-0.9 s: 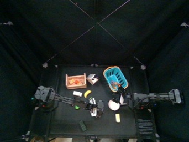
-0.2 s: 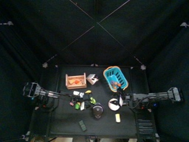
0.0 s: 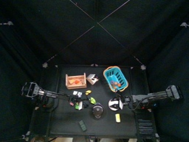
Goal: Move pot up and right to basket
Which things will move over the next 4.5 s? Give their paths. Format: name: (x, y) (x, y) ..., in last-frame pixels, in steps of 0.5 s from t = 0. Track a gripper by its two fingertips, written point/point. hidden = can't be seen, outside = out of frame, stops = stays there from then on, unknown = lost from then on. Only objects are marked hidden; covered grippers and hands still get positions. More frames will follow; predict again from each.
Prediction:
dark lidded pot: (98, 110) (98, 110) (98, 110) (98, 110) (98, 110) (98, 109) (99, 106) (99, 101) (100, 98) (100, 97)
left gripper: (89, 94)/(88, 106) (87, 92)/(85, 104) (89, 101)/(87, 111) (92, 105)/(90, 114) (95, 106)/(93, 115) (95, 105)/(94, 113) (96, 103)/(95, 110) (96, 97)/(95, 105) (96, 94)/(96, 102) (96, 92)/(97, 100)
right gripper: (113, 95)/(110, 106) (109, 101)/(108, 113) (105, 104)/(106, 115) (103, 106)/(104, 116) (101, 107)/(102, 116) (101, 106)/(101, 114) (101, 103)/(101, 111) (102, 98)/(101, 106) (103, 95)/(101, 103) (103, 94)/(102, 102)

